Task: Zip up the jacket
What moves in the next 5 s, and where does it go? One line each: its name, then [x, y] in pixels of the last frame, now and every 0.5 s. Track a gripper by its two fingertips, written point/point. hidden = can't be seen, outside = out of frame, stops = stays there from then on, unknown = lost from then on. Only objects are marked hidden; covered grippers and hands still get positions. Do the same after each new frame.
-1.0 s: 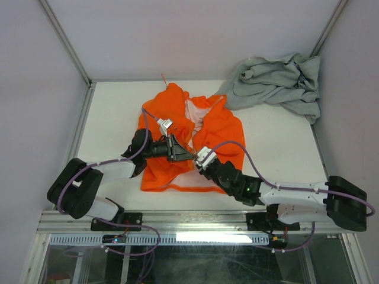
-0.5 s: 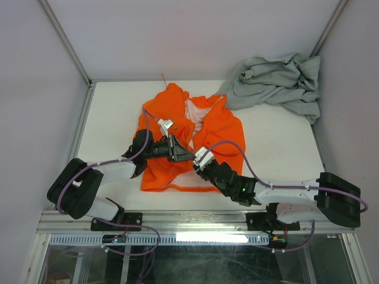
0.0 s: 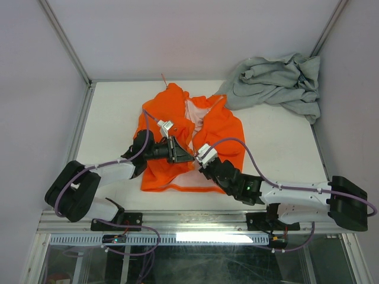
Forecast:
orange jacket: [191, 144] [191, 144] [191, 144] [191, 145] [191, 147] [192, 148] [191, 147] [187, 144] [197, 147] stops
robot's left gripper: [195, 158]/[195, 158] [193, 160]/[193, 160] [193, 161]/[193, 161] [186, 173]/[186, 173] [175, 163]/[185, 164] [193, 140]/[201, 140] [190, 150]/[191, 150] [165, 124]/[166, 124] [167, 135]/[169, 136] [155, 137]/[170, 143] [114, 125]/[137, 128]
robot's right gripper: [199, 158]/[199, 158] [197, 159]/[197, 159] [199, 151]/[199, 151] [205, 125]/[205, 125] [202, 132]/[202, 132] [200, 132]/[200, 132] [218, 112]/[218, 112] [257, 101]/[257, 101] [266, 117]/[266, 117] [265, 127]/[280, 130] [279, 130]/[303, 135]

